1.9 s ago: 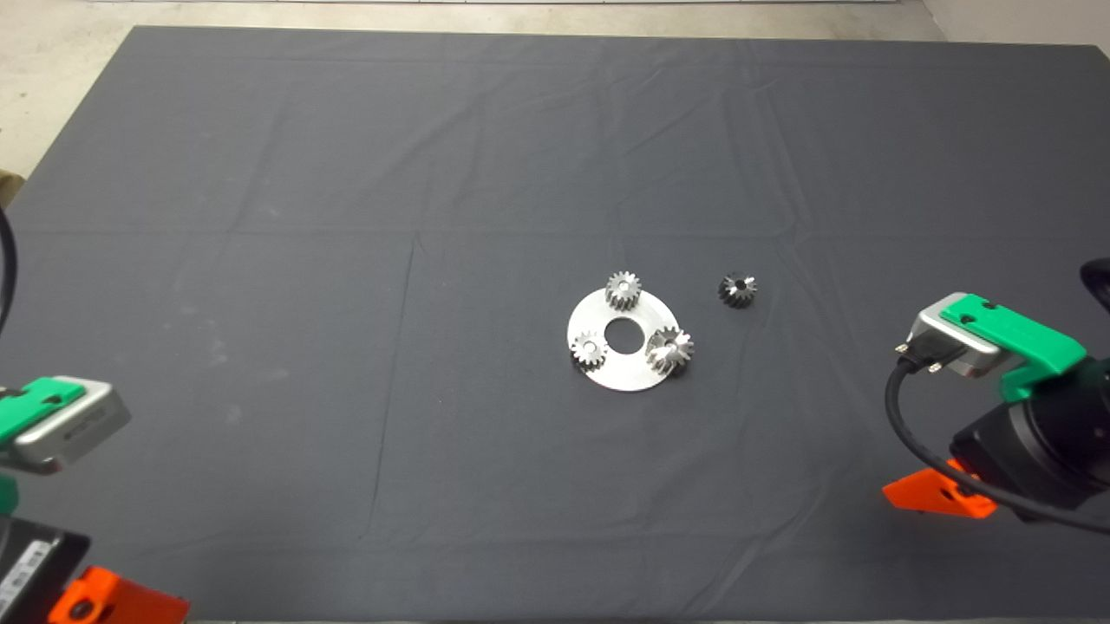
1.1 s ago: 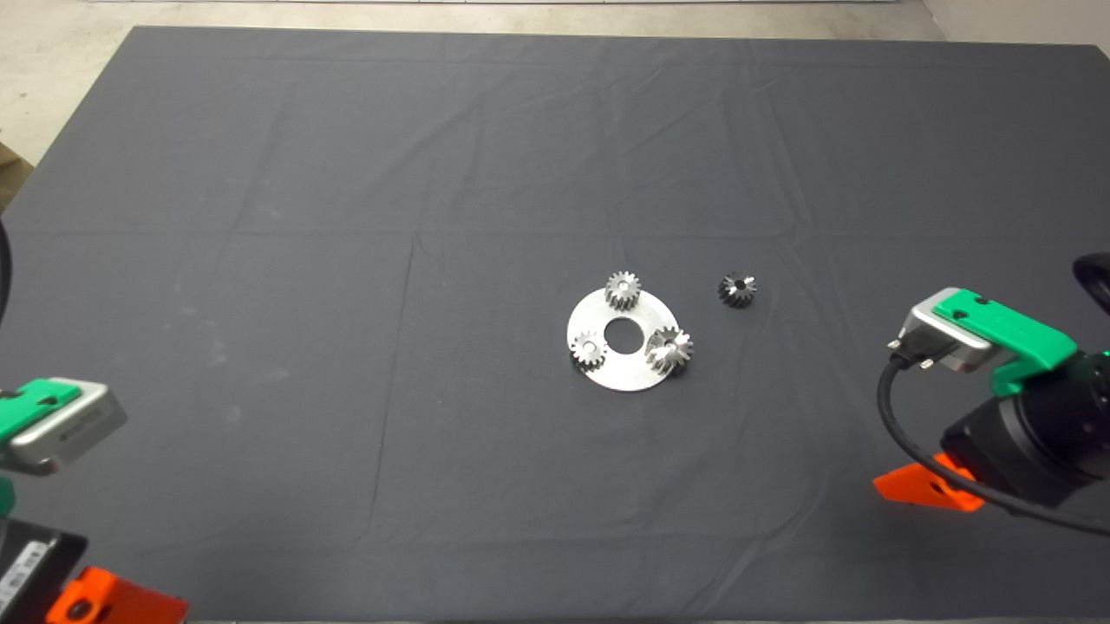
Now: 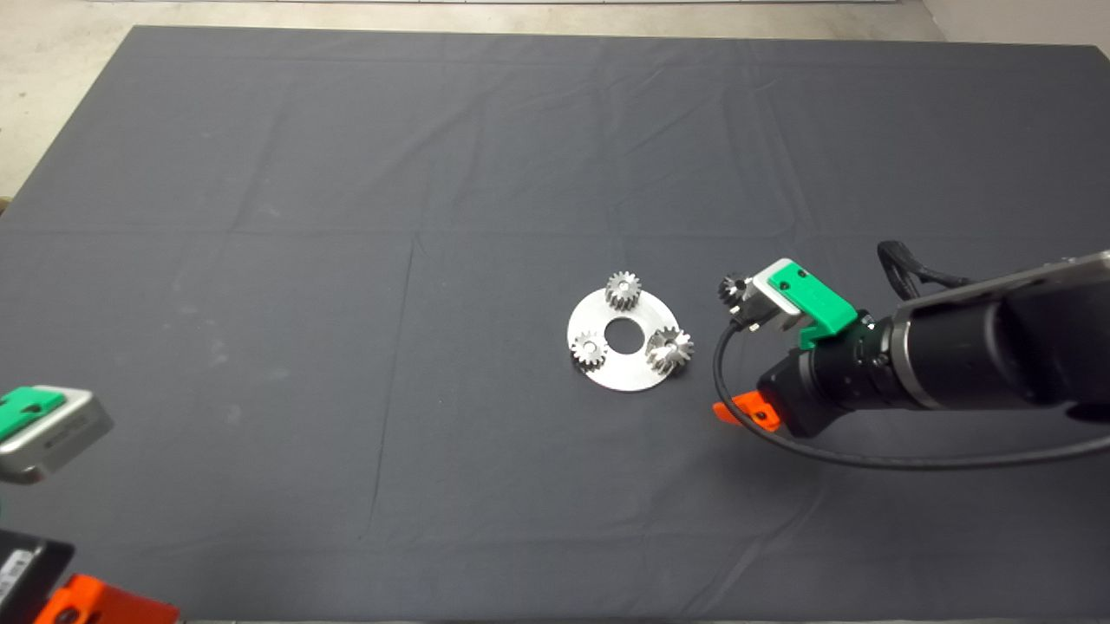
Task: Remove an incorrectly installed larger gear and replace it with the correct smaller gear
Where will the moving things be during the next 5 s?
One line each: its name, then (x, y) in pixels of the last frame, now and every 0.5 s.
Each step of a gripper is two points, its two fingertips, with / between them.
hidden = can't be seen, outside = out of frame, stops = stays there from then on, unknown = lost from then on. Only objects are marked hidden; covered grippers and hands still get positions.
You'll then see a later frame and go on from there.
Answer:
robot's right gripper: (728, 412)/(795, 363) (690, 408)/(754, 364) (678, 377)/(740, 335) (662, 357)/(722, 318) (657, 358)/(717, 319) (656, 364)/(715, 326) (640, 364)/(695, 329) (637, 359)/(686, 329) (635, 366)/(683, 334) (642, 384)/(689, 352) (649, 382)/(697, 351)

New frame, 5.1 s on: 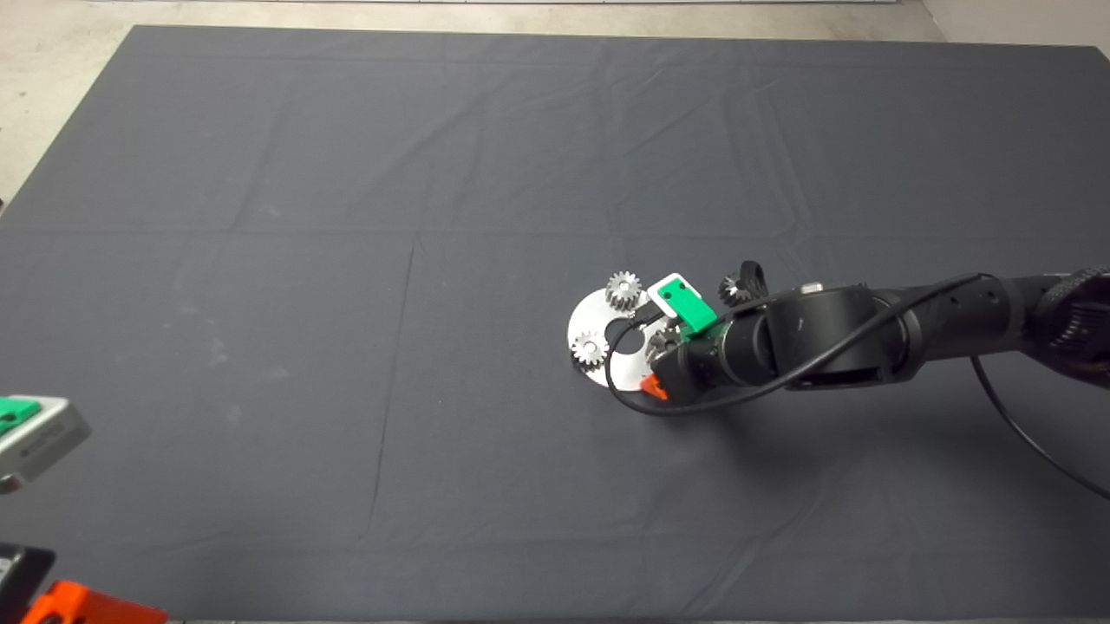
larger steel gear: (669, 350) (669, 350) (669, 350) (670, 350) (670, 350) (671, 350) (671, 344) (716, 340) (770, 353) (774, 374) (775, 381)
robot's right gripper: (649, 381)/(696, 351) (648, 368)/(694, 340) (652, 364)/(690, 340) (654, 365)/(685, 345) (655, 365)/(684, 346) (655, 365)/(684, 347) (655, 359)/(685, 340) (694, 353)/(726, 336) (762, 360)/(797, 348) (759, 381)/(794, 370) (760, 378)/(797, 367)

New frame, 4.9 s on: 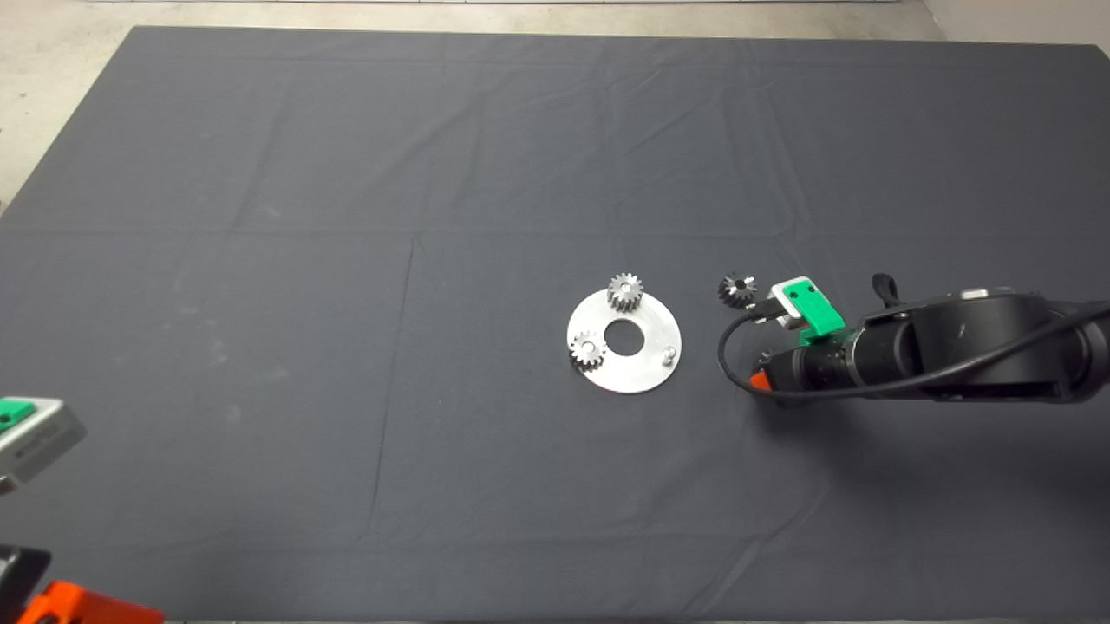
robot's right gripper: (760, 381)/(795, 370) (758, 377)/(798, 365) (750, 338)/(799, 327) (745, 322)/(802, 311) (729, 304)/(787, 294) (725, 270)/(784, 261) (708, 265)/(763, 259) (708, 270)/(763, 264) (707, 280)/(761, 275) (706, 290)/(755, 284) (710, 289)/(754, 284)

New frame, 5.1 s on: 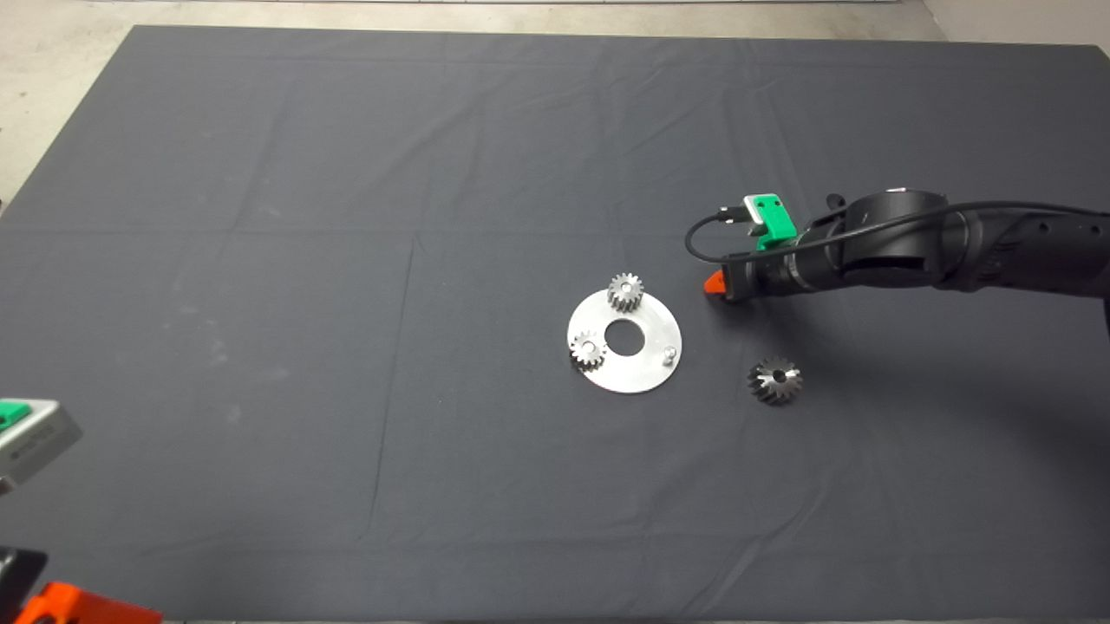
robot's right gripper: (712, 288)/(755, 284) (713, 285)/(747, 282) (716, 289)/(745, 286) (717, 289)/(744, 286) (711, 298)/(736, 295) (728, 286)/(756, 279) (704, 329)/(731, 318) (679, 352)/(705, 339) (677, 363)/(703, 348) (675, 353)/(702, 340) (675, 353)/(702, 341)

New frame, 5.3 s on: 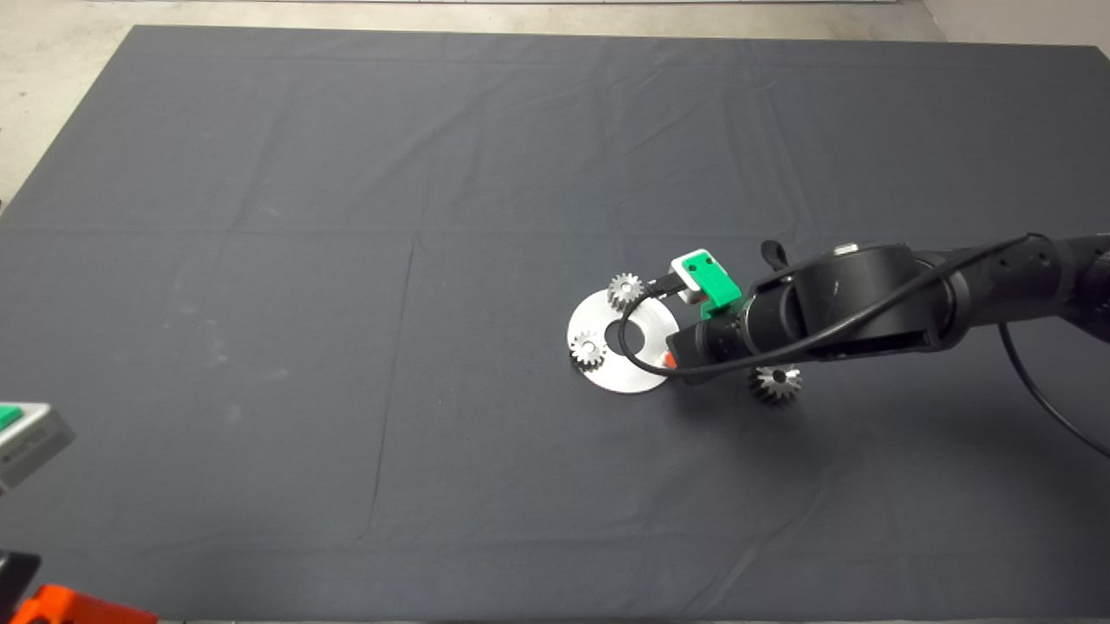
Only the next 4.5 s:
robot's right gripper: (674, 358)/(701, 347) (671, 353)/(697, 342) (644, 356)/(670, 344) (651, 353)/(678, 342) (651, 353)/(678, 342) stops

